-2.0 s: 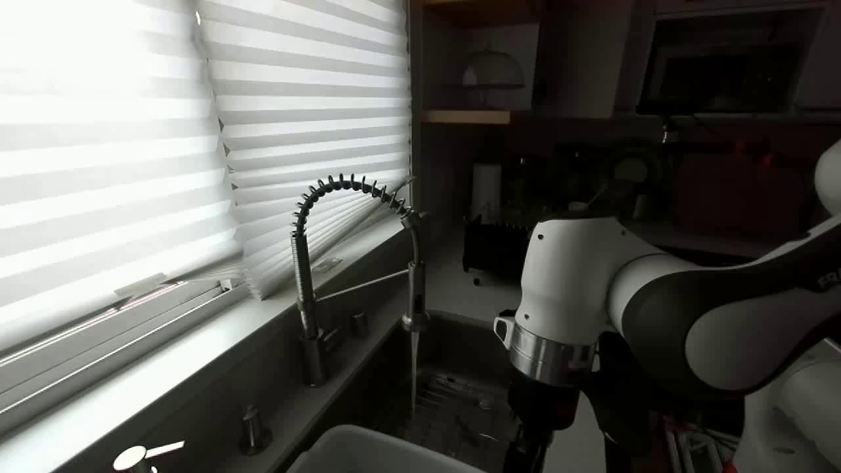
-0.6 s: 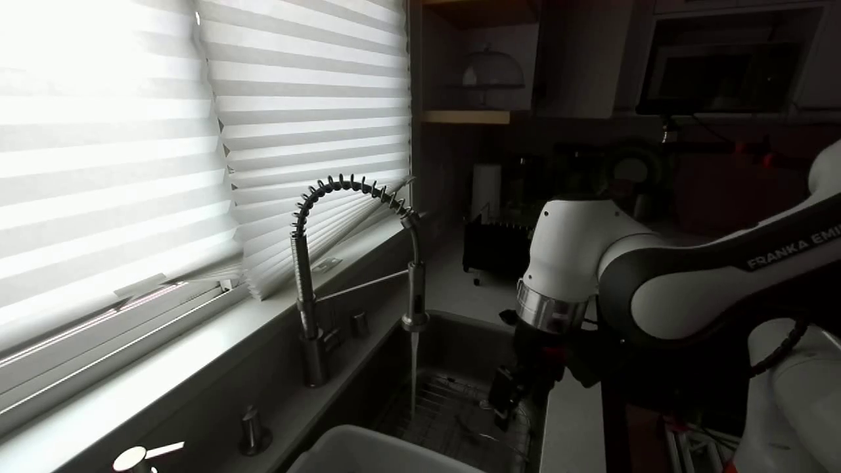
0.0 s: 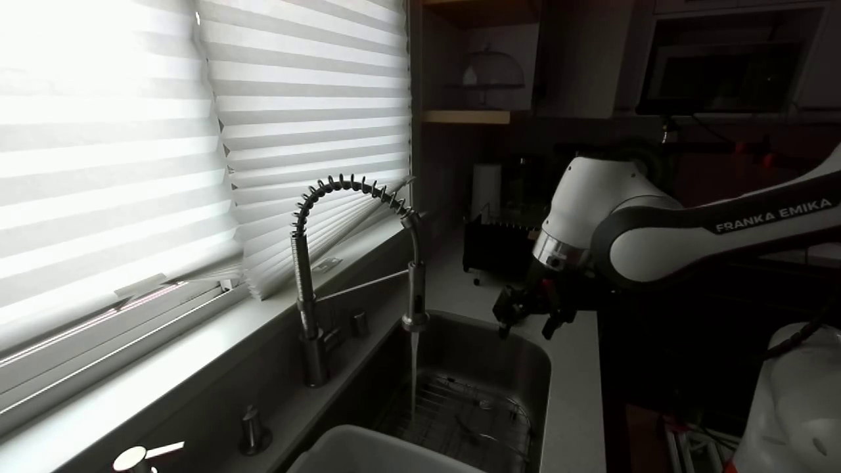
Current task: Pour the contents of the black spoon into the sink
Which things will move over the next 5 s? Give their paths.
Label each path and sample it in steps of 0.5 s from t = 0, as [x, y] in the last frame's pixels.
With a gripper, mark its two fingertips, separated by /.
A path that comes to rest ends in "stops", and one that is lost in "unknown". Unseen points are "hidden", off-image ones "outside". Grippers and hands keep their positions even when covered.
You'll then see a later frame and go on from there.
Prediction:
gripper: [544, 336]/[504, 336] [573, 304]/[531, 297] [576, 301]/[534, 293] [580, 294]/[540, 283] [599, 298]/[560, 288] [599, 298]/[560, 288] [590, 298]/[555, 286] [573, 302]/[539, 294] [556, 307]/[524, 299] [543, 313]/[514, 303] [532, 314]/[510, 306]

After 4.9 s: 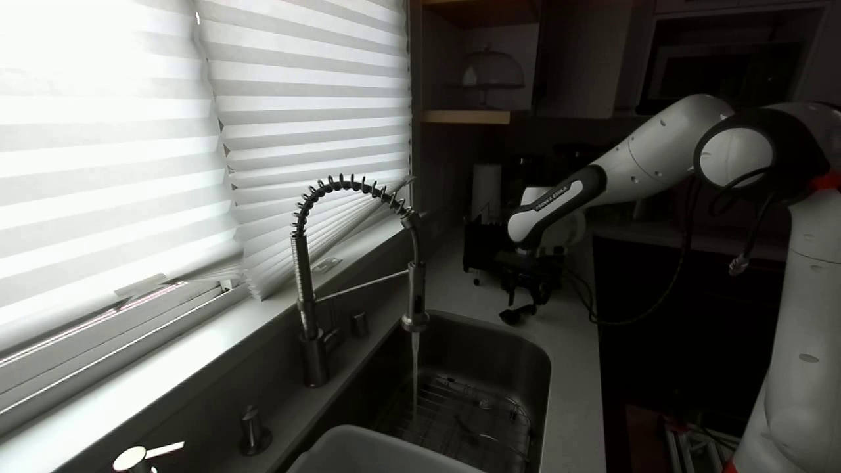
black spoon: [515, 315] [515, 315] [515, 315] [514, 314] [510, 312] [504, 308] [499, 304] [492, 302] [486, 301] [481, 298] [478, 288]
gripper: [533, 314]/[512, 307] [532, 315]/[507, 306] [526, 316]/[508, 309] [523, 315]/[510, 310] [521, 314]/[513, 311] [519, 314]/[511, 311] [508, 306]/[500, 303] [494, 298]/[486, 296] [487, 296]/[478, 294] [486, 296]/[477, 294] [486, 280]/[477, 280]

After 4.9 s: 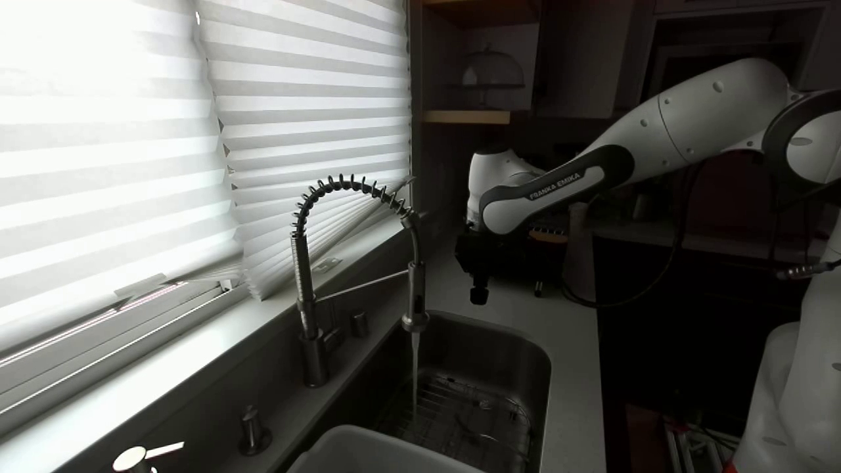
black spoon: [480, 292] [475, 278] [469, 270] [463, 262] [457, 255] hidden [457, 252] [465, 266] [480, 273] [488, 283] [493, 294]
gripper: [485, 285]/[476, 284] [480, 267]/[472, 267] [470, 251]/[462, 251] [462, 240]/[453, 241] [458, 226]/[449, 227] [456, 214]/[447, 216] [460, 224]/[451, 225] [475, 250]/[466, 249] [496, 265]/[488, 262] [501, 278]/[494, 274] [503, 292]/[497, 287]

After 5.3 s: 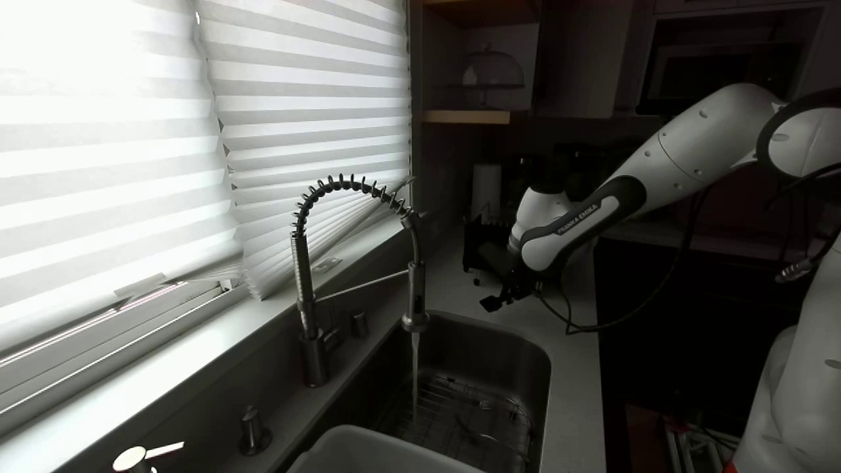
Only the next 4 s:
black spoon: [497, 301] [507, 314] [519, 316] [525, 315] stops
gripper: [509, 304]/[503, 298] [518, 317]/[512, 312] [533, 317]/[527, 312] [537, 318]/[525, 308] [535, 301]/[509, 285] [537, 277]/[503, 271] [543, 243]/[507, 248] [543, 217]/[507, 227] [549, 202]/[514, 218]

